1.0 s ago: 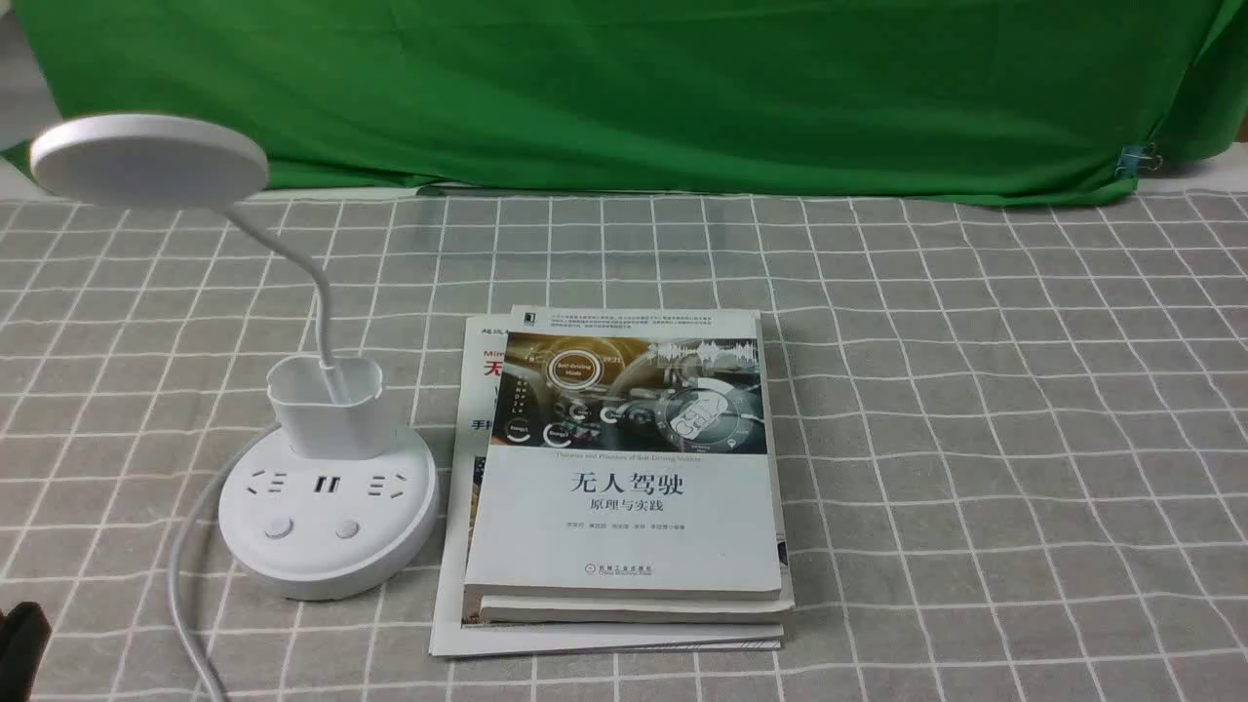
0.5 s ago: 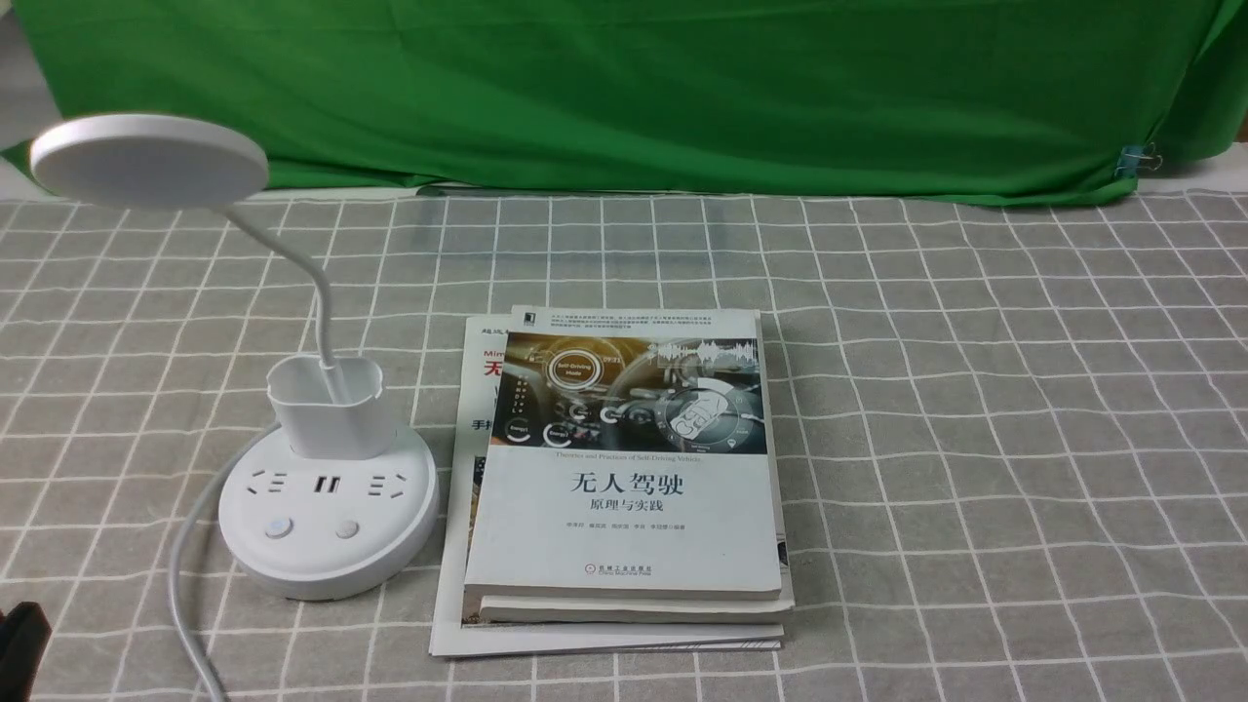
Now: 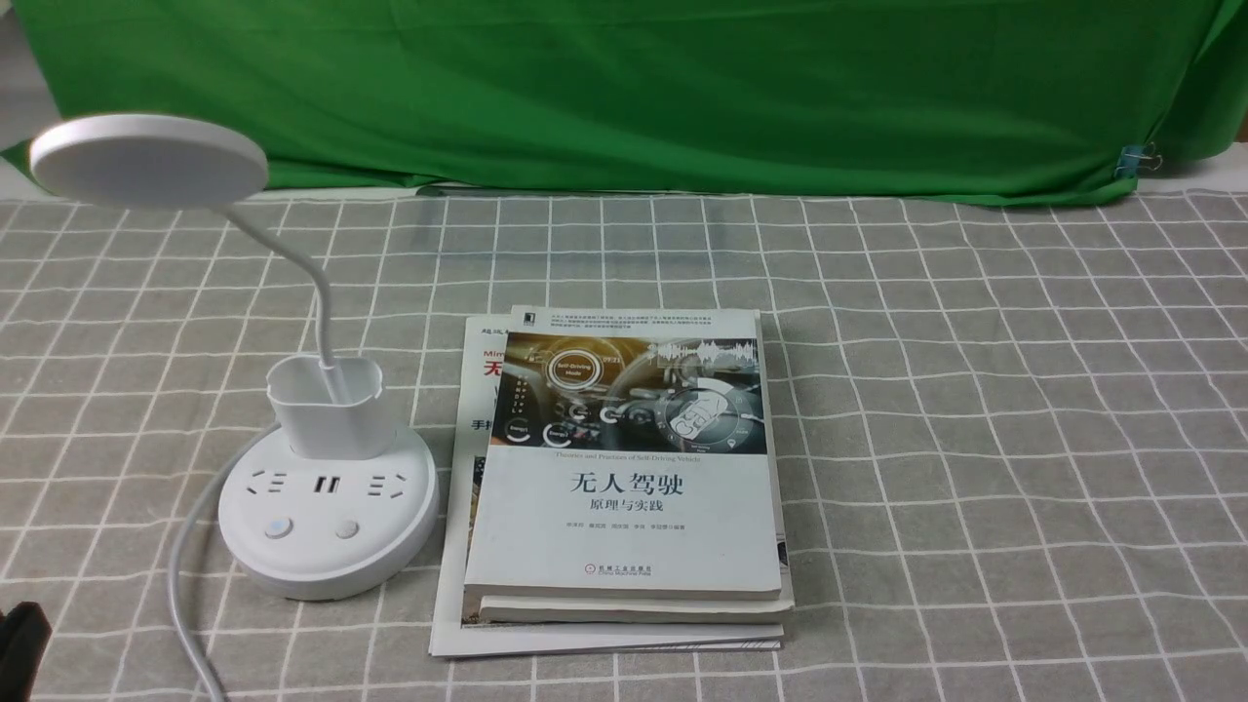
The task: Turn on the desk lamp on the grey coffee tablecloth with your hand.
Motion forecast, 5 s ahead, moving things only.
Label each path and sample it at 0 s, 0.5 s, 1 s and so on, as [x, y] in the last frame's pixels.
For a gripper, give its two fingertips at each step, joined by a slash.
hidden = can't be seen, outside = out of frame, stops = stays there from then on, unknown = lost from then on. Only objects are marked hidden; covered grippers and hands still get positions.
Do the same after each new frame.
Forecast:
robot's left gripper: [4, 618]/[32, 620] outside outside outside/[16, 444] [199, 544]/[230, 543] [327, 533]/[330, 533] [342, 504]/[344, 504] [343, 503]/[345, 504] [336, 511]/[338, 511] [345, 509]/[347, 510] [337, 500]/[339, 501]

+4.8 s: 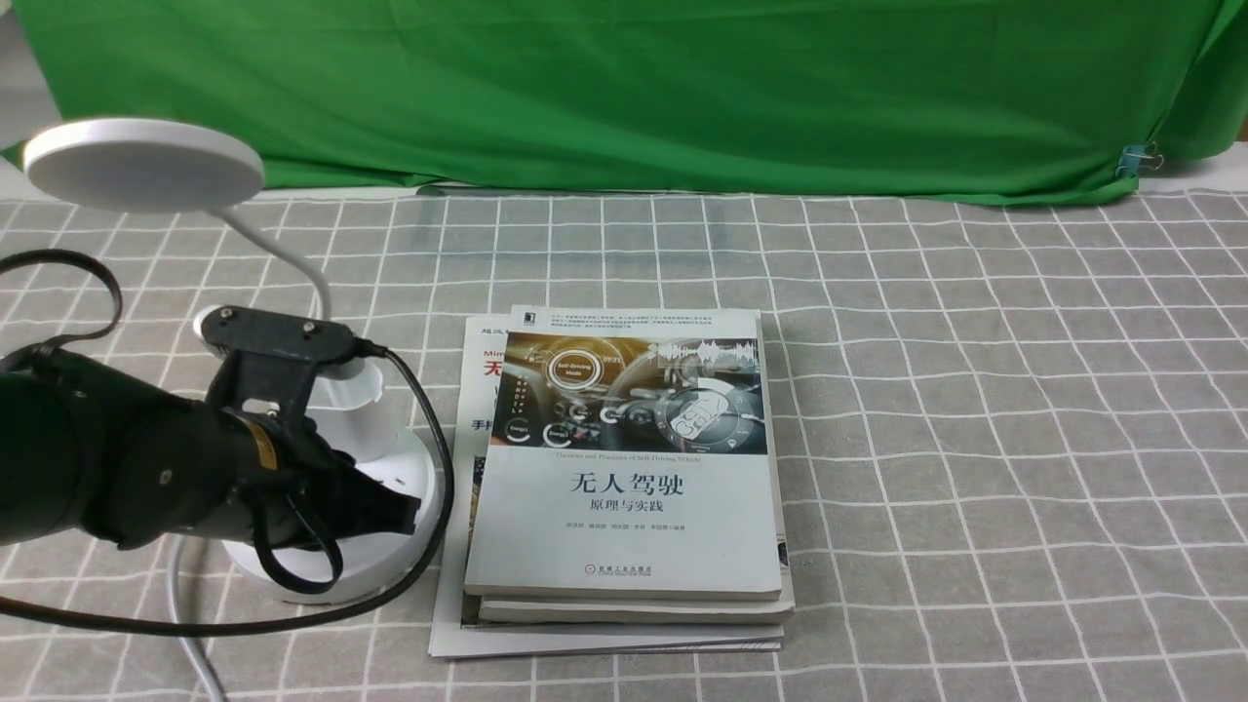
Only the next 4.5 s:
robot's left gripper: [345, 503]/[347, 503] [336, 507]/[338, 507] [337, 522]/[339, 522] [317, 513]/[319, 514] [228, 634]/[230, 634] [116, 525]/[120, 525] [86, 524]/[90, 525] [56, 625]/[60, 626] stops

